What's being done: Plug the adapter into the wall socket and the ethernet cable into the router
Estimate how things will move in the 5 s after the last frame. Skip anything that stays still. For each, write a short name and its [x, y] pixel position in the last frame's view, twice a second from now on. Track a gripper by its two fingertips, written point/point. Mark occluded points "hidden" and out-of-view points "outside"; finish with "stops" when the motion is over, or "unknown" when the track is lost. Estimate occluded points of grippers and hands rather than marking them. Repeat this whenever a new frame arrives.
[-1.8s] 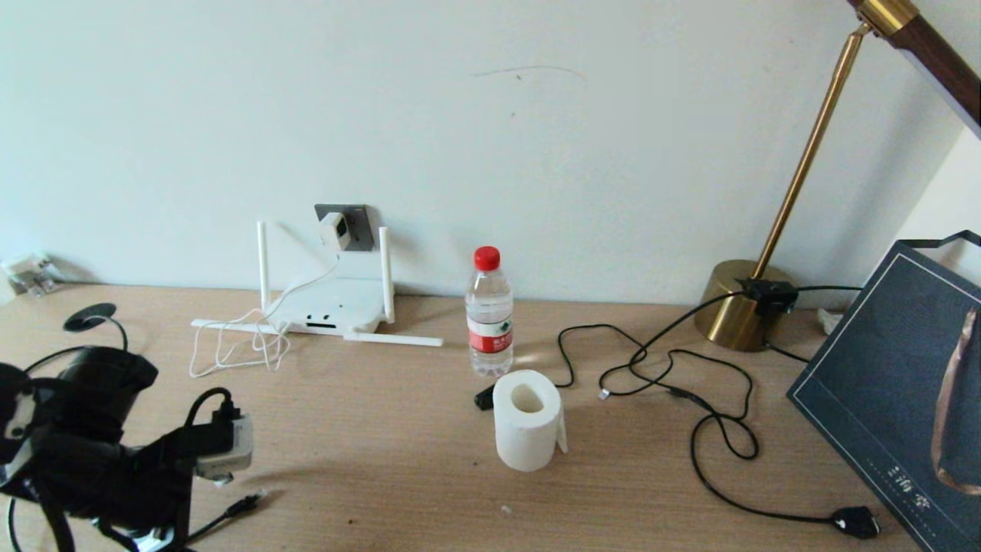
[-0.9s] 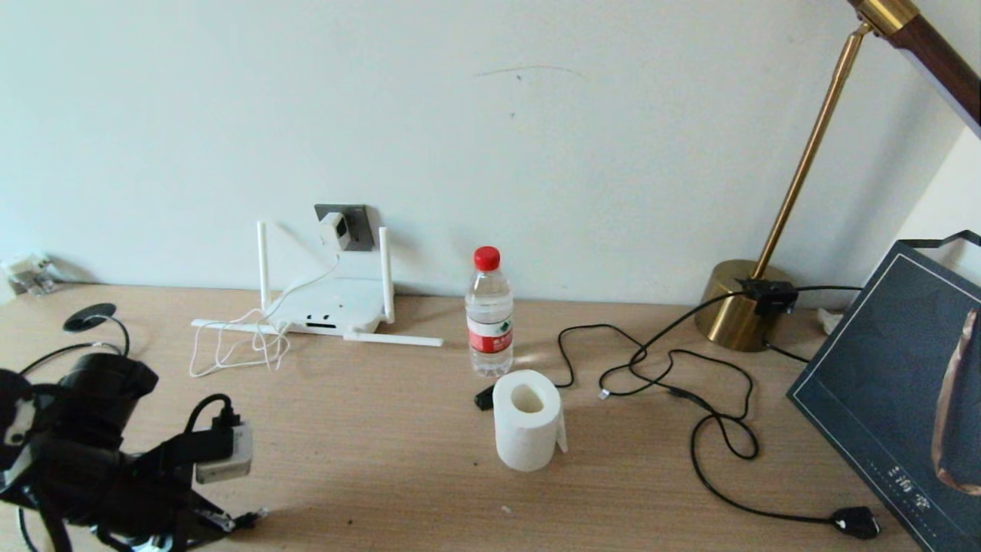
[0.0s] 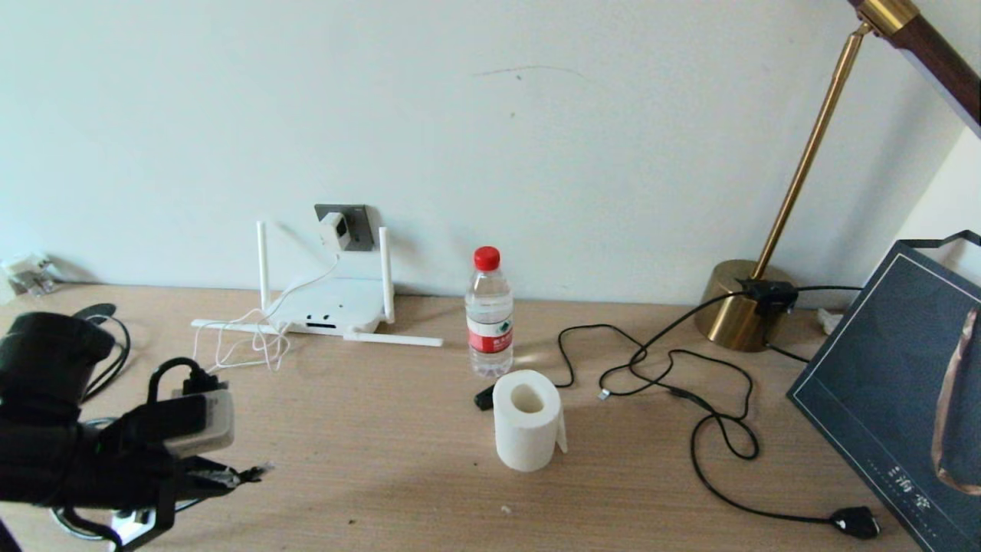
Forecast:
black ethernet cable: [120, 442] [134, 436] [147, 420] [157, 412] [166, 401] [169, 393] [173, 386] [181, 380] [187, 373] [197, 365] [213, 357]
left gripper: [238, 486]/[235, 477] [265, 467]/[262, 457] [274, 429]/[271, 419] [289, 414]/[286, 405] [299, 393]/[296, 384] [299, 379]/[296, 368] [304, 365]/[301, 354] [319, 361]/[316, 350] [330, 350]/[326, 339] [348, 330]/[345, 319] [376, 316]/[373, 305]

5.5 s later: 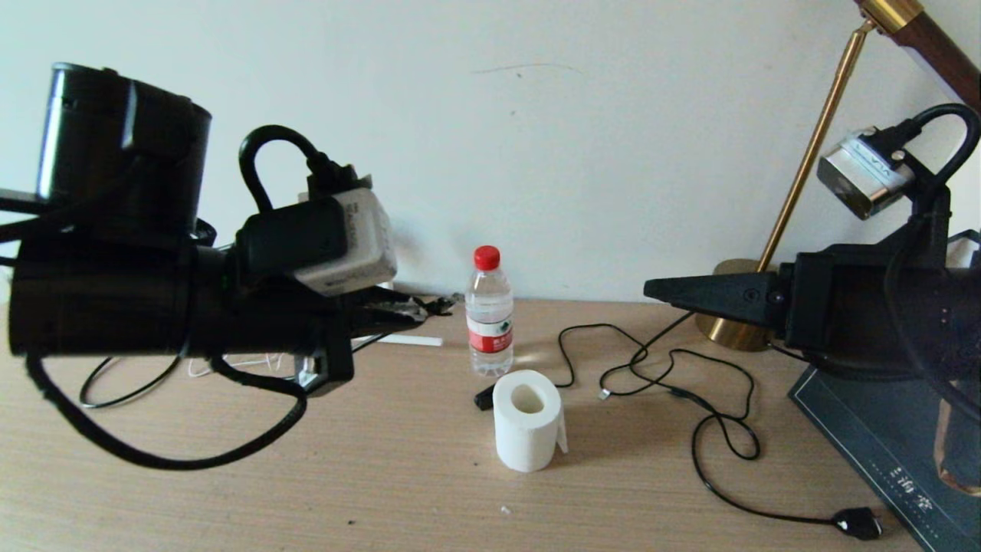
black ethernet cable: [245, 353] [268, 358] [279, 353] [289, 345] [292, 347] [295, 349] [298, 350] [302, 353] [307, 357] [315, 349] [341, 313]
left gripper: [428, 317]/[425, 307] [460, 328]/[457, 317] [475, 319]/[472, 308] [491, 304]/[488, 293] [501, 305]/[497, 294] [504, 310]/[501, 298] [507, 314]/[504, 302] [510, 323]/[504, 302] [514, 341]/[500, 291] [511, 359]/[490, 267] [511, 350]/[478, 197]
right gripper: [644, 287]/[648, 291] [585, 287]/[590, 292] [541, 290]/[546, 296] [522, 277]/[527, 284] [508, 282]/[514, 290] [511, 288]/[516, 295] [515, 294]/[518, 300] [519, 300]/[522, 306] [526, 307]/[528, 313] [535, 292]/[535, 301] [552, 231]/[551, 247]

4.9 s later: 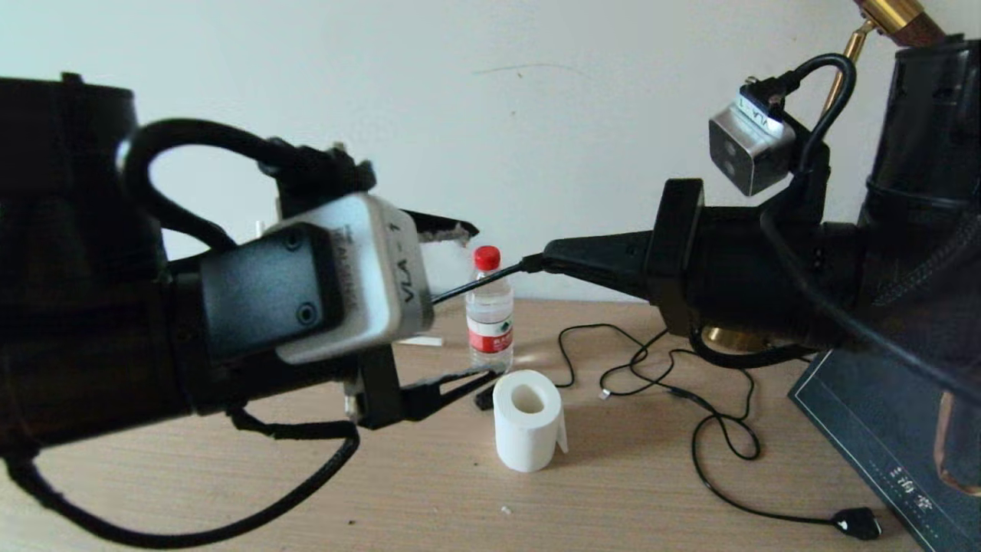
black ethernet cable: [328, 325] [369, 286] [373, 272] [380, 256] stops
left gripper: [500, 373]/[477, 230] [531, 305]/[481, 130] [529, 305]/[489, 123] [560, 283]/[517, 90] [559, 264]/[518, 83] [562, 250]/[519, 71] [567, 250]/[525, 71] [570, 253]/[529, 78] [578, 258]/[537, 78] [576, 240]/[544, 97] [573, 207]/[561, 151]
right gripper: [544, 250]/[543, 264] [566, 192]/[566, 212] [560, 184]/[560, 204] [554, 174]/[555, 197] [568, 165]/[569, 189] stops

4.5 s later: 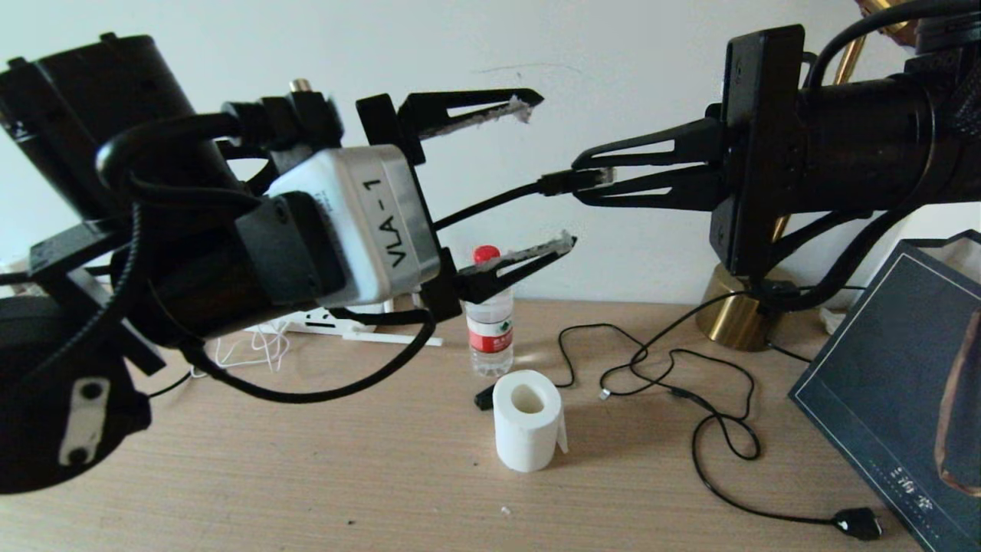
black ethernet cable: [380, 253] [380, 253] [380, 253] [344, 295] [254, 330] [196, 359] [159, 379] [151, 400] [159, 418] [173, 420] [178, 417]
left gripper: [576, 239]/[544, 98] [573, 205]/[563, 155] [573, 193]/[570, 173] [538, 246]/[534, 227] [436, 257]/[430, 240] [358, 281]/[352, 271] [317, 294]/[312, 287] [281, 317]/[275, 311] [285, 341]/[279, 337] [296, 340]/[290, 335] [299, 344]/[293, 339]
right gripper: [572, 167]/[573, 193] [572, 167]/[573, 193] [574, 166]/[575, 193] [582, 141]/[588, 232] [650, 228]/[670, 300] [871, 377]/[863, 455] outside outside outside outside outside

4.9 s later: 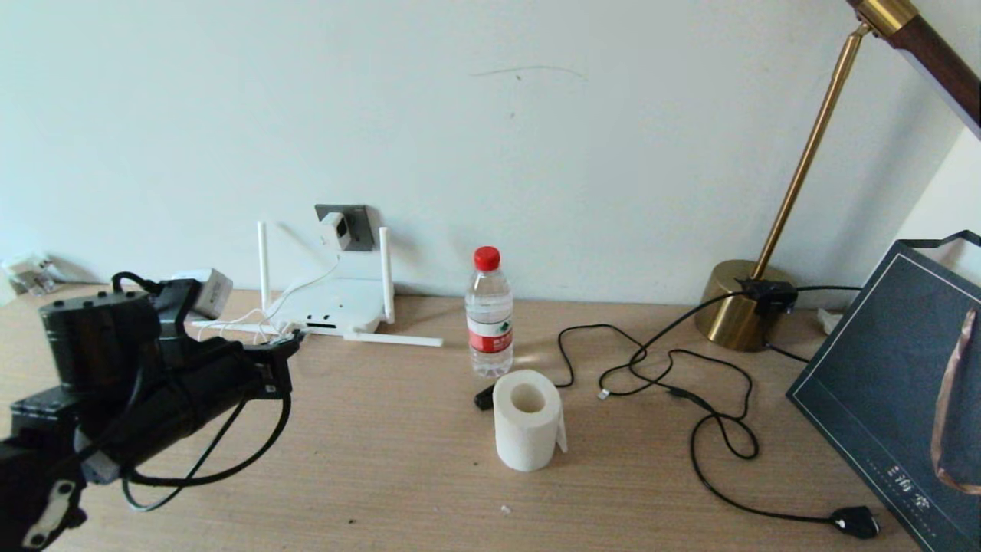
black ethernet cable: [178, 417] [176, 413] [175, 408] [176, 405] [177, 403] [178, 400] [178, 397] [178, 395] stops
left gripper: [299, 343]/[293, 339] [300, 344]/[293, 340] [300, 345]/[294, 340] [304, 345]/[298, 341] [309, 346]/[302, 341] [313, 346]/[307, 342] [315, 345]/[309, 340] stops

